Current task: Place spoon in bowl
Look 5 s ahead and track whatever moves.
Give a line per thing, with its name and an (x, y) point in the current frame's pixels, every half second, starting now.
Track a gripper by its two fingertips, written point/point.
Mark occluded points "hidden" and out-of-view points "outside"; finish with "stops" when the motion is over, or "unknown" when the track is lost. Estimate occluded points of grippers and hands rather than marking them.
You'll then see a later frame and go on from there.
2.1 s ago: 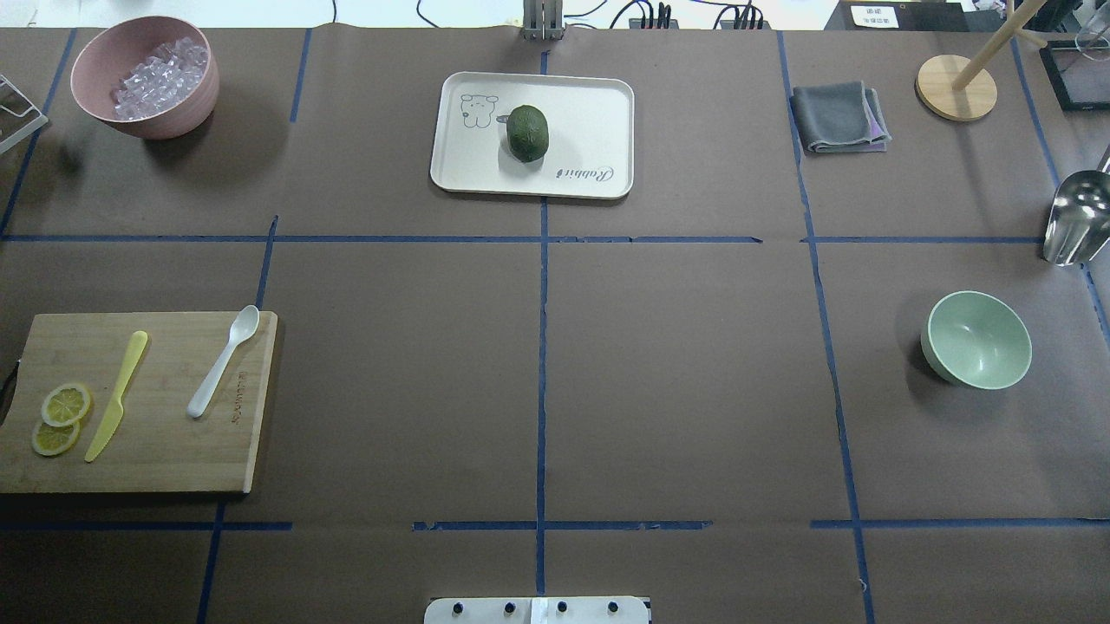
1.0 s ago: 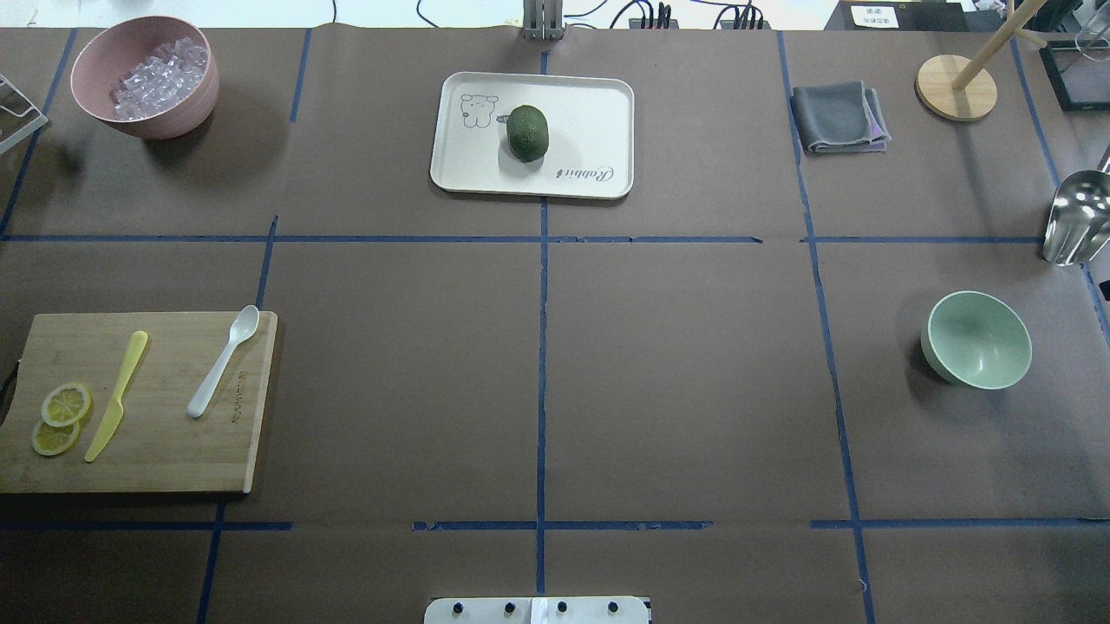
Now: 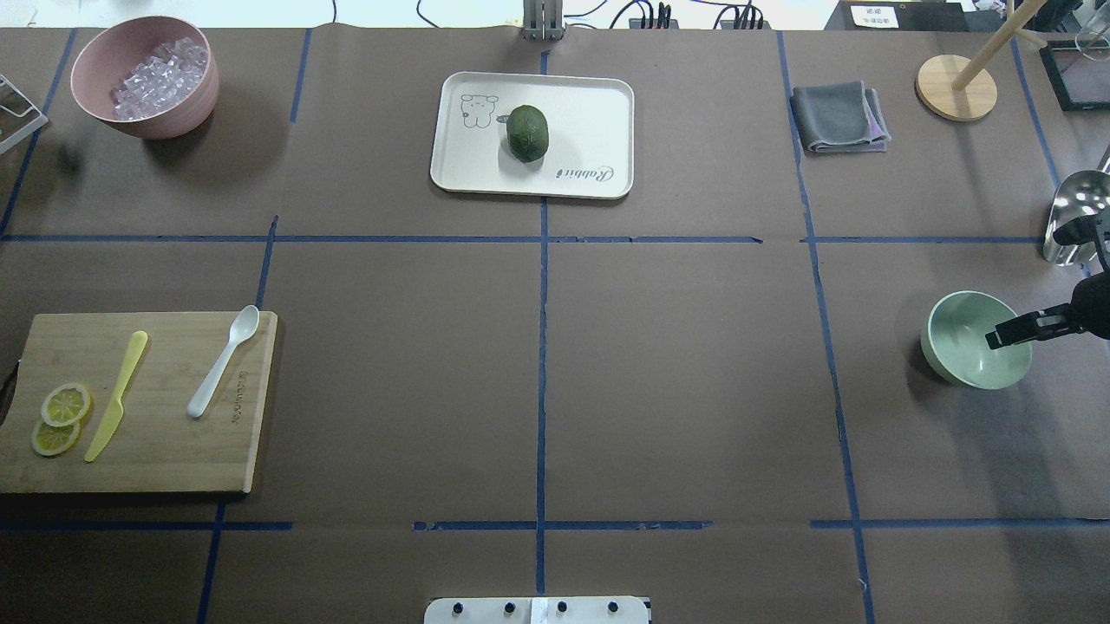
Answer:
green bowl: (976, 340) (976, 349) (946, 330) (853, 313) (714, 325) (576, 337) (532, 343) stops
robot's right gripper: (987, 341)/(1037, 331) (1006, 351)/(1021, 348) (995, 333)/(998, 332) (897, 288)/(899, 288) (722, 298)/(725, 299) (592, 346)/(595, 347) (577, 357)/(581, 358) (568, 325)/(604, 334) (658, 225)/(729, 237) (869, 175)/(940, 165) (1087, 192)/outside

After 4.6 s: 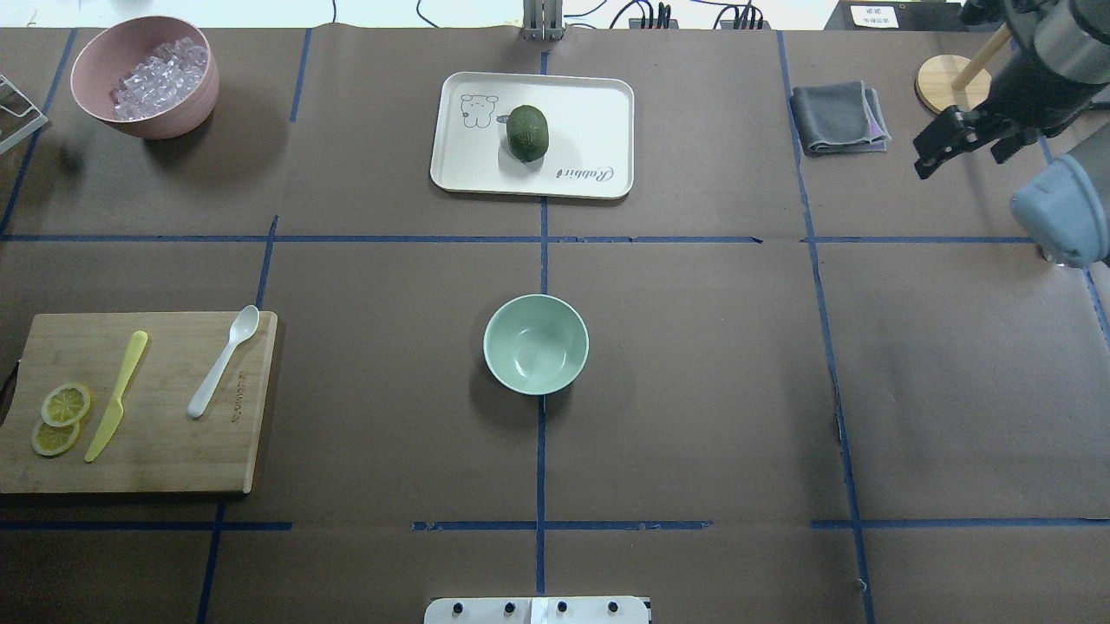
white plastic spoon: (225, 359) (225, 359) (225, 359) (225, 359) (225, 359) (225, 359) (225, 359) (227, 360) (226, 358) (259, 337) (332, 340)
robot's left gripper: outside outside (1, 227)/(60, 242) (128, 295)/(189, 312) (175, 334)/(232, 354) (188, 344)/(240, 364) (201, 354)/(250, 374) (218, 361)/(241, 371) (225, 361)/(235, 365) (243, 346)/(253, 350) (350, 322)/(359, 326)
robot's right gripper: (921, 174)/(991, 159) outside outside outside outside outside outside stops

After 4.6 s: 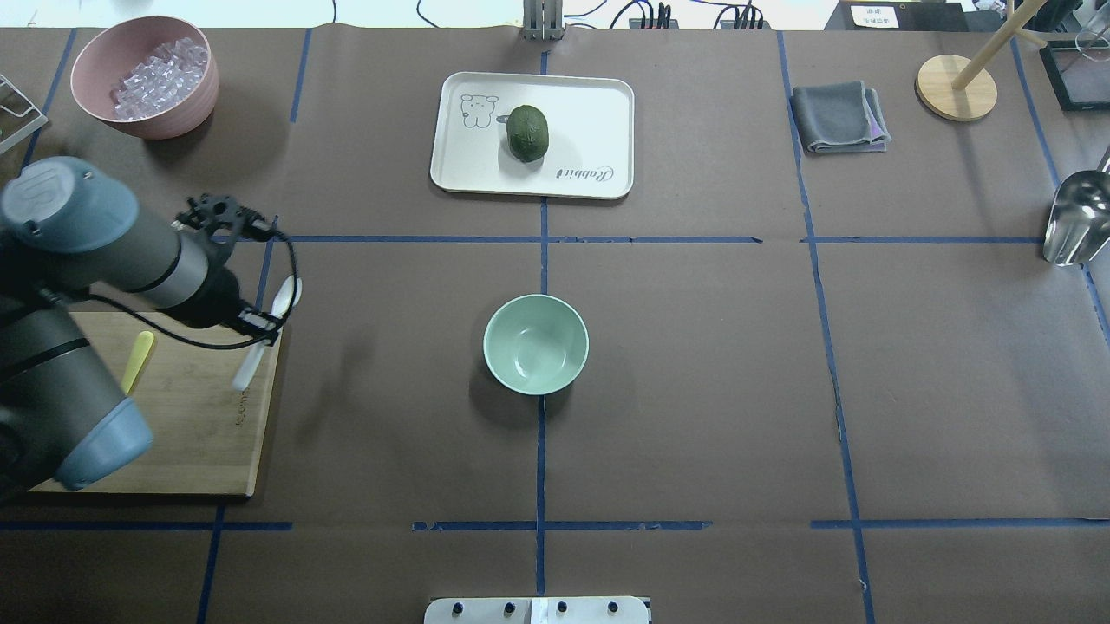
white plastic spoon: (269, 331) (354, 343) (439, 355) (524, 366) stops
robot's left gripper: (263, 337)/(273, 341) (386, 326)/(397, 330) (512, 349)/(523, 352) (525, 368)/(543, 374) (485, 338)/(546, 355) (320, 277)/(379, 296) (36, 223)/(93, 246) outside outside outside outside

